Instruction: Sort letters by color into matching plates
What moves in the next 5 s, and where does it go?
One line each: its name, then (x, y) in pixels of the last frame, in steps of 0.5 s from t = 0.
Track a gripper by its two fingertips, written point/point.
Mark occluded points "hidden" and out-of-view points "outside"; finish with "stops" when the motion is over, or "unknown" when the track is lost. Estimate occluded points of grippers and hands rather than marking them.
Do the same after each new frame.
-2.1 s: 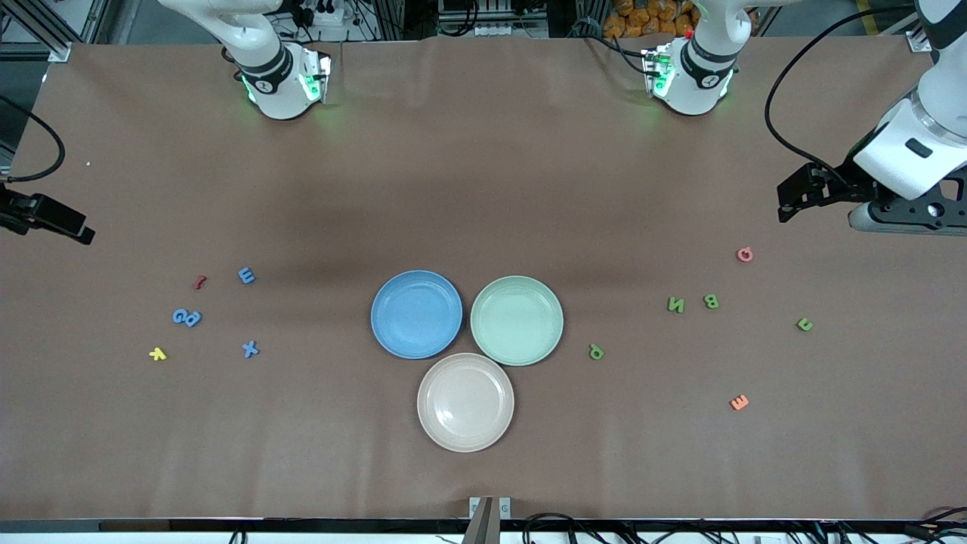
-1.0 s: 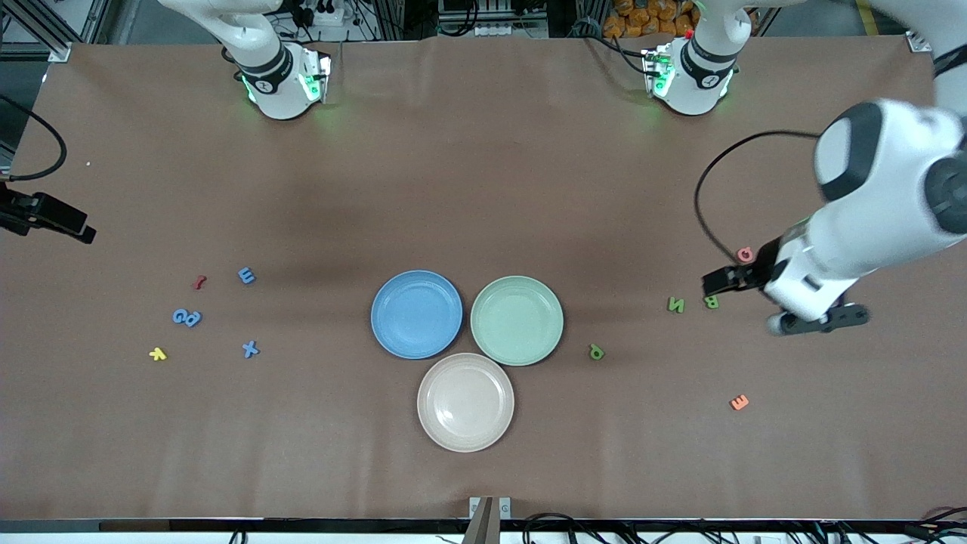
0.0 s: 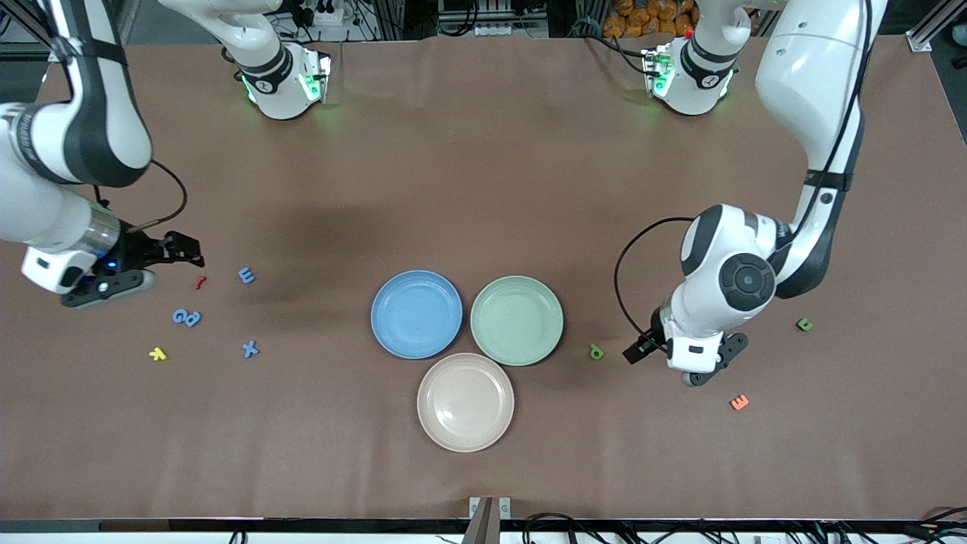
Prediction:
robot's left gripper: (633, 353)/(665, 326) (610, 359)/(636, 329) (601, 358)/(627, 328) (594, 370)/(619, 341) (585, 370)/(610, 343) (578, 367)/(603, 340) (588, 372)/(612, 343) (582, 370)/(607, 342) (582, 370)/(607, 342) (582, 370)/(607, 342) (587, 365)/(597, 353)
robot's right gripper: (154, 277)/(199, 263) (191, 280)/(228, 256) (206, 281)/(241, 258) (219, 292)/(253, 270) (227, 290)/(259, 267) (228, 287)/(257, 265) (231, 286)/(253, 269) (232, 286)/(253, 270) (237, 287)/(254, 274) stops

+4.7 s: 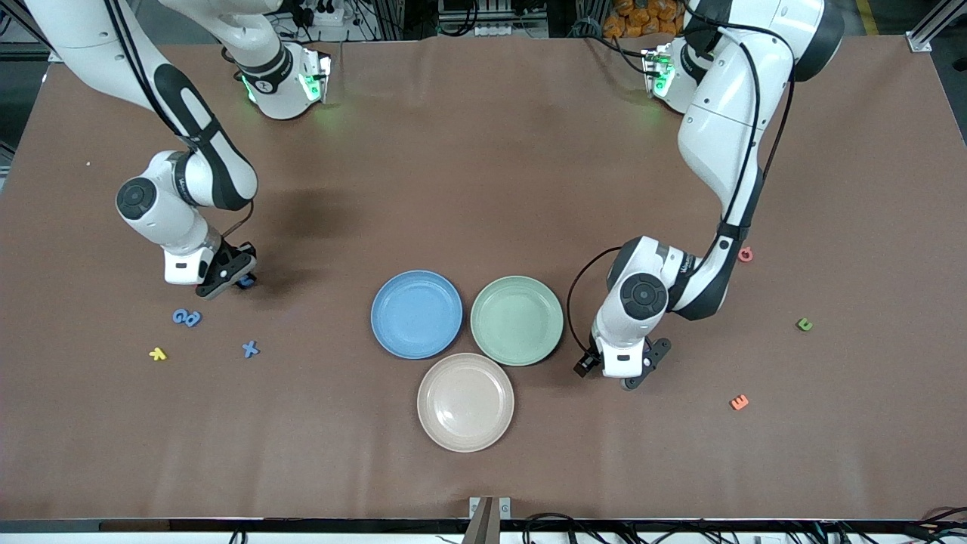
blue letter E: (245, 280) (242, 283) hidden hidden hidden hidden (403, 313) stops
robot's left gripper: (583, 369)/(606, 343) (588, 364)/(596, 355) (598, 372)/(605, 364) (578, 364)/(586, 355) (540, 343)/(548, 335) (507, 316)/(516, 308) (523, 325)/(538, 310) (583, 352)/(610, 321) (636, 360)/(665, 331) (678, 358)/(710, 332) (727, 349)/(758, 325)
robot's right gripper: (243, 285)/(252, 278) (241, 289)/(251, 282) (255, 294)/(267, 290) (301, 295)/(313, 294) (366, 303)/(377, 305) (388, 305)/(406, 309) (355, 300)/(394, 309) (277, 328)/(320, 326) (218, 342)/(258, 324) (212, 346)/(250, 323) (226, 359)/(262, 337)

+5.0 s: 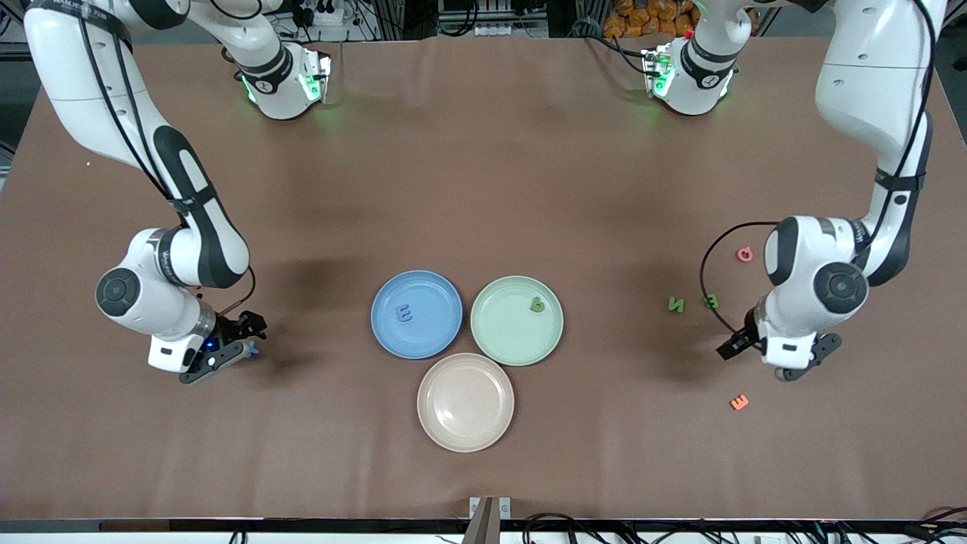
blue letter X: (249, 349) (249, 349) hidden hidden hidden hidden hidden hidden (422, 311) stops
robot's left gripper: (723, 352)/(754, 327) (752, 333)/(781, 309) (773, 334)/(800, 308) (780, 345)/(805, 319) (794, 344)/(820, 317) (798, 339)/(824, 312) (791, 339)/(817, 313) (798, 335)/(812, 320) (799, 332)/(807, 324) (774, 348)/(782, 341) (731, 361)/(739, 353)
robot's right gripper: (225, 358)/(261, 336) (229, 361)/(264, 340) (239, 359)/(262, 343) (245, 356)/(257, 348) (246, 354)/(259, 347) (283, 349)/(296, 347) (352, 332)/(365, 334) (403, 309)/(416, 313) (377, 304)/(415, 312) (303, 323)/(344, 321) (235, 341)/(274, 322)

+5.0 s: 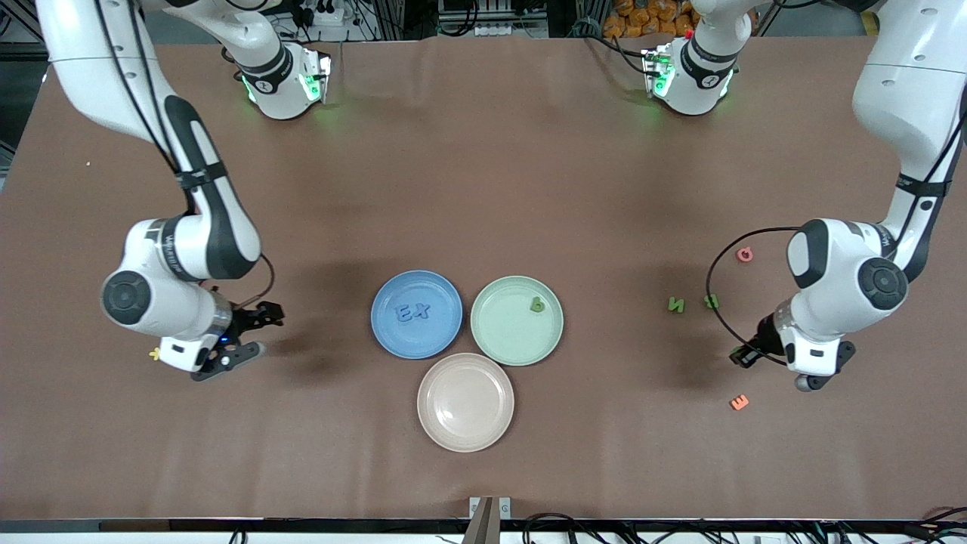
blue looped letter: hidden hidden (192, 319) (192, 319) (191, 320) (191, 322) (210, 326) (221, 328) hidden hidden hidden
robot's left gripper: (737, 360)/(744, 353) (667, 356)/(674, 348) (602, 348)/(609, 339) (555, 341)/(562, 332) (539, 337)/(550, 323) (555, 355)/(579, 324) (591, 361)/(620, 334) (623, 345)/(662, 332) (633, 323)/(673, 316) (646, 308)/(686, 311) (662, 304)/(703, 312)
robot's right gripper: (242, 340)/(281, 322) (177, 342)/(214, 320) (161, 336)/(194, 308) (167, 338)/(197, 308) (179, 334)/(204, 309) (184, 329)/(196, 317) (193, 328)/(205, 317) (235, 336)/(250, 328) (286, 340)/(302, 335) (353, 326)/(369, 323) (399, 311)/(414, 309)

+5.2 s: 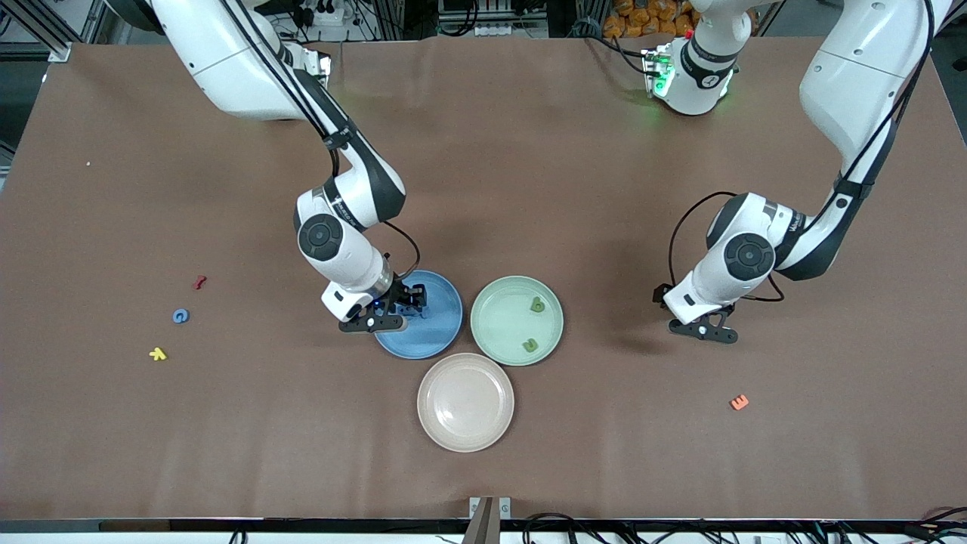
blue round letter G: (180, 316) (180, 316) (180, 316) hidden hidden (180, 316) (180, 316) (179, 316) (176, 318) (191, 326) (226, 340)
robot's left gripper: (664, 305)/(704, 312) (657, 302)/(696, 310) (663, 305)/(694, 311) (671, 308)/(685, 310) (667, 317)/(680, 319) (640, 330)/(653, 327) (594, 334)/(607, 329) (566, 340)/(578, 334) (547, 342)/(558, 336) (531, 342)/(542, 335) (501, 330)/(513, 323)
robot's right gripper: (396, 310)/(420, 308) (363, 317)/(402, 316) (290, 334)/(328, 342) (215, 339)/(252, 348) (160, 328)/(198, 326) (144, 321)/(183, 315) (148, 316)/(187, 311) (159, 317)/(189, 313) (168, 318)/(183, 316) (179, 323)/(193, 322) (219, 336)/(233, 337)

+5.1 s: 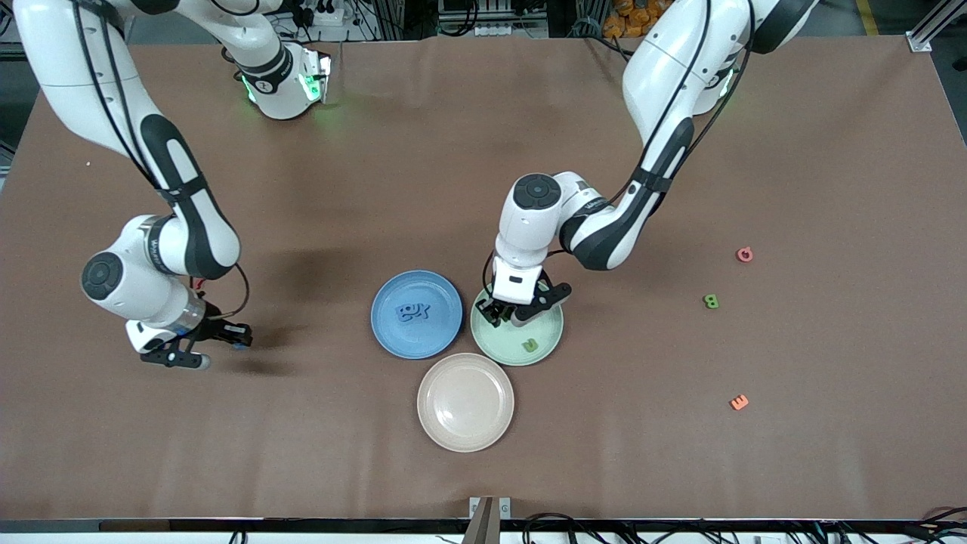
blue round letter G: (239, 345) (305, 344) (358, 337) (403, 330) (428, 326) stops
robot's left gripper: (495, 324)/(506, 318) (504, 333)/(521, 321) (550, 345)/(583, 323) (583, 320)/(620, 305) (591, 289)/(629, 279) (636, 291)/(675, 281) (709, 310)/(748, 301) (703, 309)/(742, 301) (694, 308)/(732, 301) stops
robot's right gripper: (233, 340)/(247, 342) (301, 341)/(314, 344) (367, 326)/(381, 330) (411, 312)/(427, 316) (394, 310)/(431, 316) (354, 323)/(393, 325) (277, 341)/(319, 343) (184, 346)/(228, 348) (121, 316)/(168, 320) (26, 260)/(83, 267) outside/(43, 213)

